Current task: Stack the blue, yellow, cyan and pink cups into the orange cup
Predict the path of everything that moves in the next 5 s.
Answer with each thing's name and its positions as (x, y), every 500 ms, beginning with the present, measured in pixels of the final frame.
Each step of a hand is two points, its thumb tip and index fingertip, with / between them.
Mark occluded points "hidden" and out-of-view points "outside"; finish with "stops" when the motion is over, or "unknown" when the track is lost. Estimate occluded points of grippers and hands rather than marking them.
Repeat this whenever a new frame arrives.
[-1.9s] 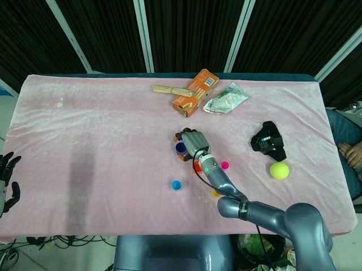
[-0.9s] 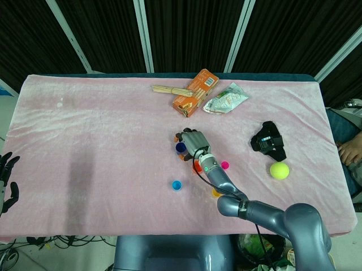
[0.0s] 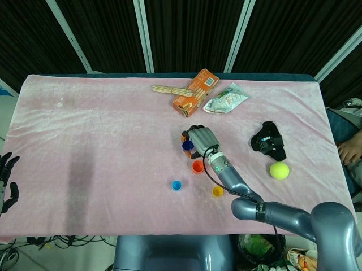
dark blue cup: (188, 146) (197, 155) (197, 161) (199, 164) stops
yellow cup: (217, 192) (217, 192) (217, 192) (217, 192) (217, 192) (217, 192) (217, 192) (217, 192) (217, 192) (217, 189) (206, 163)
right robot hand: (186, 152)/(183, 142) (195, 161)/(192, 150) (195, 167)/(191, 156) (196, 171)/(193, 159) (199, 173)/(192, 154) (205, 177)/(196, 153) (214, 194)/(207, 172) (216, 201)/(209, 183) (218, 199)/(213, 187) (216, 195)/(213, 183) (206, 170)/(202, 158)

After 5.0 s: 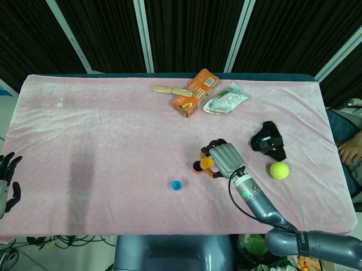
yellow cup: (206, 163) (202, 161) (201, 165) (199, 166) (199, 166) (199, 166) (199, 166) (199, 166) (199, 166) hidden (199, 166)
cyan cup: (176, 185) (176, 185) (176, 185) (176, 185) (176, 185) (176, 185) (176, 185) (176, 185) (177, 182) (187, 166) (196, 163)
right robot hand: (206, 170)/(202, 158) (201, 167)/(197, 156) (201, 171)/(197, 160) (199, 174)/(191, 155) (193, 183)/(181, 159) (182, 193)/(170, 172) (179, 194)/(169, 177) (177, 193)/(170, 181) (177, 188)/(172, 179) (186, 173)/(181, 163) (195, 170)/(190, 159)

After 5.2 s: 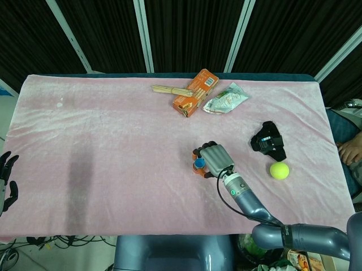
pink cup: hidden hidden (224, 166) (224, 166) (224, 166) (225, 166) (225, 165) (223, 162) (209, 154) (201, 160) (199, 164)
right robot hand: (199, 170)/(194, 159) (200, 173)/(192, 155) (211, 176)/(203, 152) (219, 177)/(213, 159) (221, 175)/(217, 162) (222, 173)/(219, 162) (223, 172)/(221, 162) (222, 168)/(219, 158) (206, 160)/(204, 151) (200, 166)/(196, 156) (199, 170)/(195, 160)

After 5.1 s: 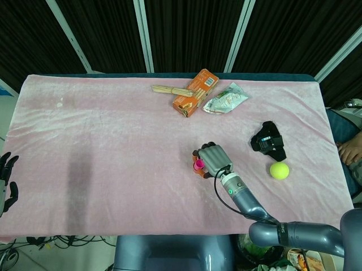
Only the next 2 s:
right robot hand: (199, 171)/(195, 160) (200, 170)/(196, 160) (199, 171)/(194, 160) (212, 166)/(204, 144) (257, 168)/(253, 135)

